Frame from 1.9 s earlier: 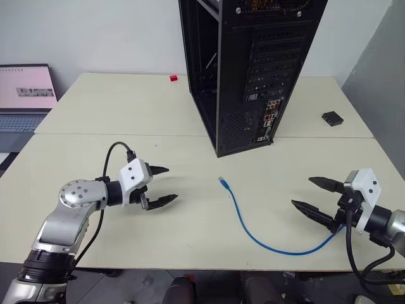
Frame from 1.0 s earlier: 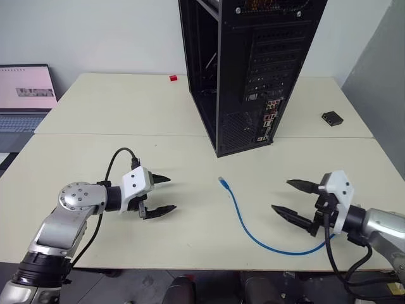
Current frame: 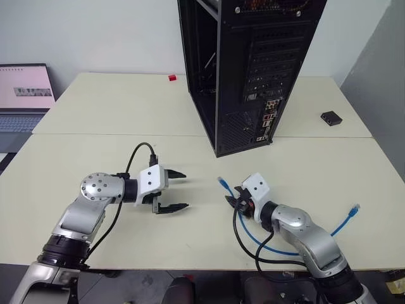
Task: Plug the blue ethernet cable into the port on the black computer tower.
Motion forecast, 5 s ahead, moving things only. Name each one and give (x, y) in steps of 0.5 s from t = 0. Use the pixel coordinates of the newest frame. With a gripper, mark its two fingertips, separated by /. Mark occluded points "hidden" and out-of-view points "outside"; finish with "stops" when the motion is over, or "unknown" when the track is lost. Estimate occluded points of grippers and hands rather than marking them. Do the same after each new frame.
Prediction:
blue ethernet cable: (283, 228) (291, 227) (288, 219) (288, 219) (291, 221) (290, 217) (288, 214) (288, 213) (288, 213) (300, 211) (317, 196)
left gripper: (187, 176)/(189, 205) (199, 174)/(201, 201) (212, 178)/(209, 205) (211, 187)/(209, 194) (214, 190)/(213, 196) (221, 177)/(218, 185) (223, 171)/(218, 180) (223, 170)/(219, 179) (224, 168)/(219, 180) (212, 152)/(214, 173) (220, 150)/(228, 175)
right gripper: (234, 187)/(225, 196) (230, 194)/(228, 196) (220, 189)/(219, 192) (222, 191)/(221, 193) (229, 185)/(224, 198) (232, 176)/(222, 191) (227, 173)/(216, 186) (222, 174)/(219, 179) (221, 175)/(219, 178) (240, 164)/(238, 167) (269, 130)/(267, 133)

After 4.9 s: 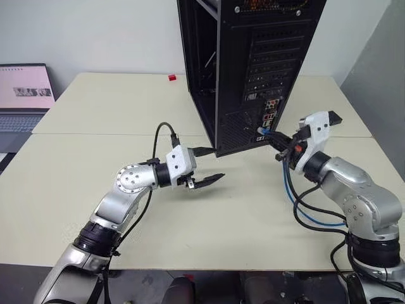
blue ethernet cable: (316, 198) (321, 191) (320, 189) (320, 189) (320, 189) (319, 190) (319, 189) (316, 187) (314, 185) (311, 184) (310, 183)
left gripper: (217, 149)/(225, 174) (232, 153)/(241, 176) (229, 153)/(240, 175) (233, 154)/(243, 176) stops
right gripper: (267, 132)/(265, 135) (275, 123)/(273, 127) (271, 122)/(270, 125) (273, 120)/(271, 124) (273, 122)/(271, 125) (273, 123)/(271, 126) (271, 121)/(269, 124) (268, 120)/(266, 123) (265, 119)/(263, 122) (263, 119)/(261, 121) (262, 118)/(260, 121)

